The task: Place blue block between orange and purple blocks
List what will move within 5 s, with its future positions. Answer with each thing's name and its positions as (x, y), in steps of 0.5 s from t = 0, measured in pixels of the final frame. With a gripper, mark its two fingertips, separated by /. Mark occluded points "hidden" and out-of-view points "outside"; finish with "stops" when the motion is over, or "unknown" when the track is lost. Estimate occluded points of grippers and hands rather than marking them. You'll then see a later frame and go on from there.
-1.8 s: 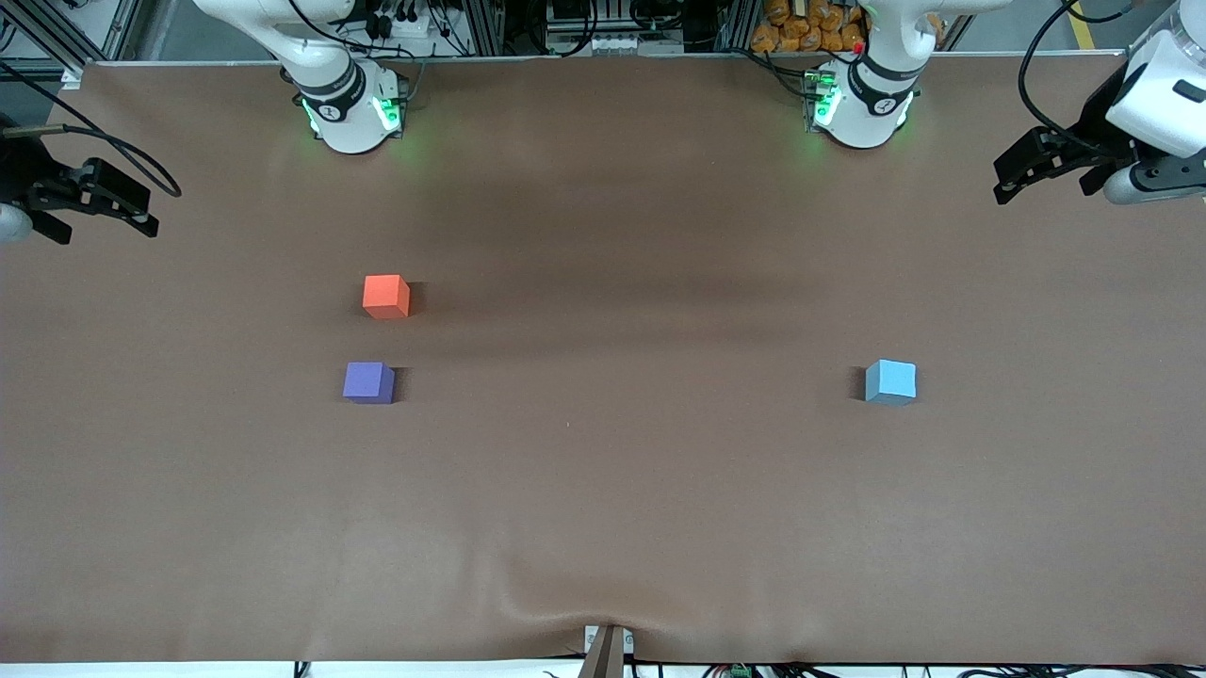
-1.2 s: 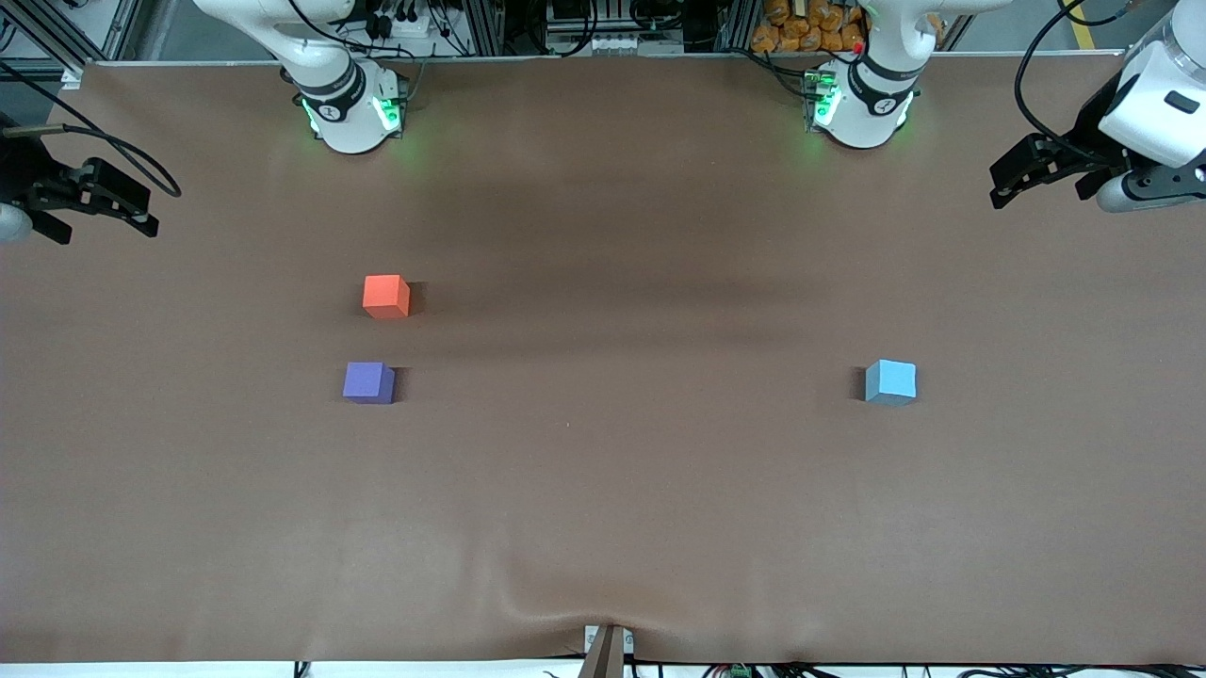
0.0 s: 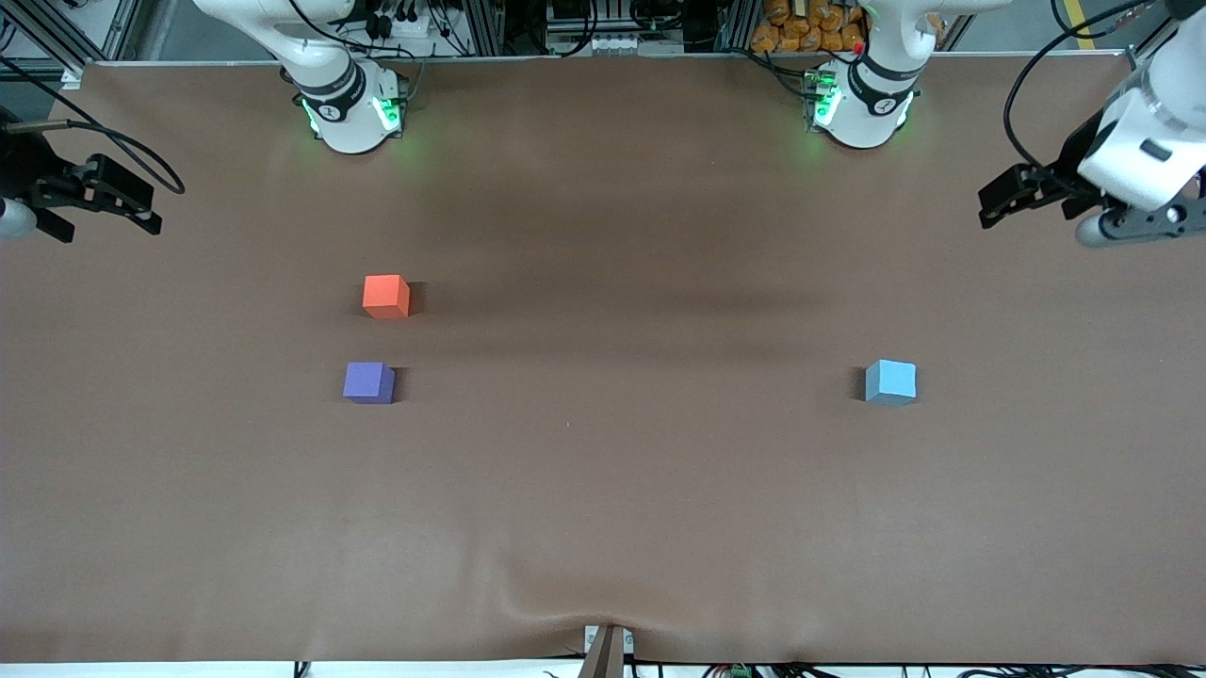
robot's left gripper: (984, 224)/(1059, 215) (958, 279)/(1028, 270) (937, 333)/(1002, 325) (914, 381)/(974, 374) (887, 407)/(942, 401) (875, 390)/(929, 390) (871, 384)/(923, 387) (870, 380)/(921, 383) (867, 380)/(918, 383) (865, 379)/(914, 383) (873, 382)/(904, 384)

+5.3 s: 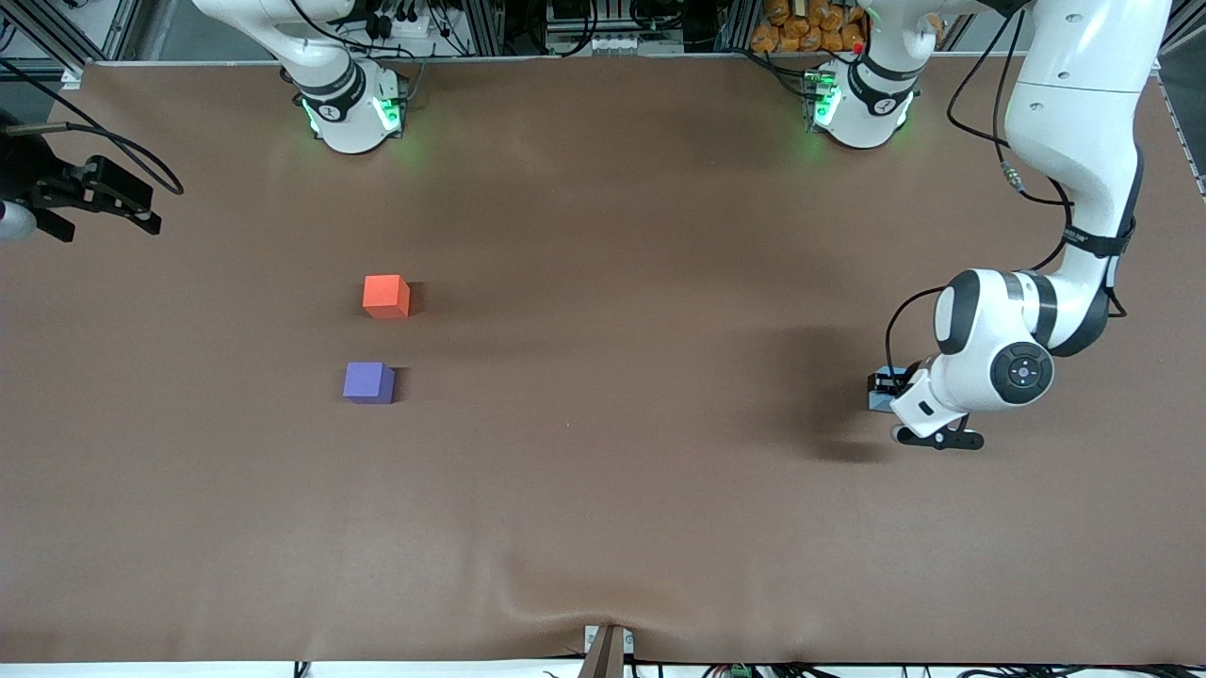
light blue block: (893, 390) (903, 405) (904, 411) (912, 412) (903, 404) (847, 395) (762, 380) (672, 362) (582, 344) (542, 342) (545, 354)
robot's left gripper: (877, 389)/(908, 391) (884, 405)/(917, 405) (885, 409)/(918, 408) (895, 416)/(927, 409) (889, 409)/(920, 396) (838, 403)/(864, 383) (745, 398)/(761, 367) (629, 375)/(640, 343) (550, 350)/(559, 322) (536, 350)/(547, 322) (558, 403)/(571, 357)
robot's right gripper: (75, 234)/(155, 227) (73, 234)/(153, 227) (73, 234)/(153, 227) (74, 234)/(154, 227) (74, 234)/(153, 227) (74, 234)/(153, 227) (73, 234)/(153, 227) (76, 234)/(156, 228) (81, 239)/(160, 231) (84, 258)/(161, 252) (129, 285)/(203, 276)

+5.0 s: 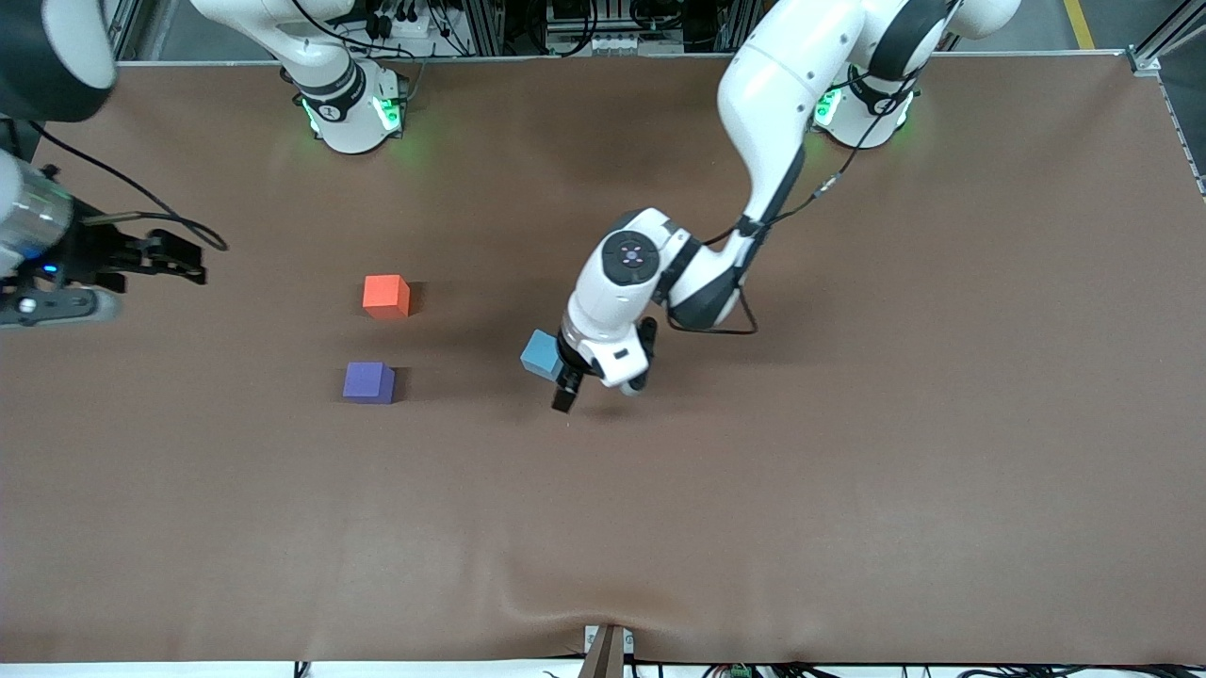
light blue block: (545, 354) (545, 354) (545, 354) (545, 354) (545, 354) (539, 353) (470, 342) (401, 330) (370, 330) stops
robot's left gripper: (558, 403)/(571, 357) (678, 465)/(694, 415) (824, 507)/(860, 461) (981, 462)/(1041, 429) (1037, 365)/(1105, 343) (1008, 292)/(1080, 281) (923, 285)/(1000, 285) (894, 282)/(973, 287) (897, 277)/(975, 282) (933, 284)/(1012, 288) (995, 279)/(1075, 282)
robot's right gripper: (129, 285)/(203, 276) (246, 292)/(307, 299) (367, 300)/(421, 320) (467, 326)/(515, 346) (503, 347)/(547, 367) (515, 345)/(557, 365) (518, 348)/(545, 361) (405, 329)/(436, 334) (347, 334)/(377, 333) stops

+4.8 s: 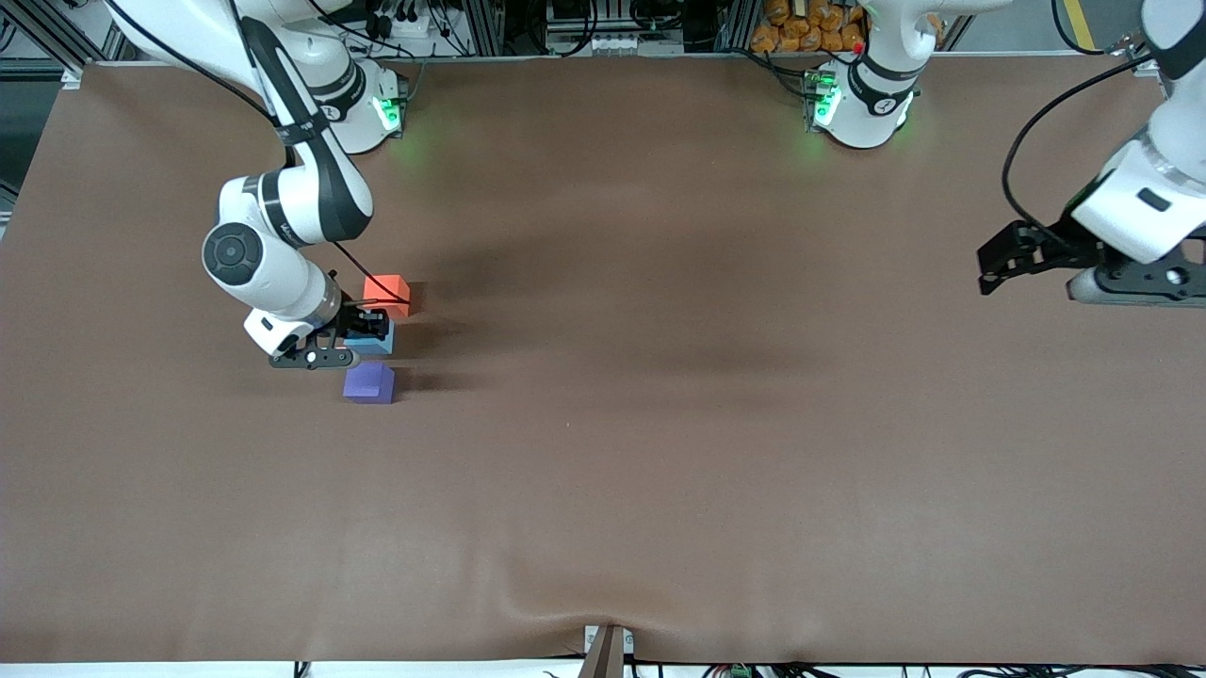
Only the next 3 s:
robot's left gripper: (984, 288)/(1064, 292) (992, 258)/(1073, 263) (996, 250)/(1078, 258) (1000, 240)/(1082, 248) (1000, 238)/(1082, 245) (1005, 216)/(1088, 218) (1002, 213)/(1085, 213)
robot's right gripper: (352, 336)/(379, 335) (359, 340)/(385, 340) (357, 342)/(389, 342) (328, 336)/(380, 337) (206, 314)/(272, 315) (85, 278)/(162, 272) (71, 260)/(147, 256)

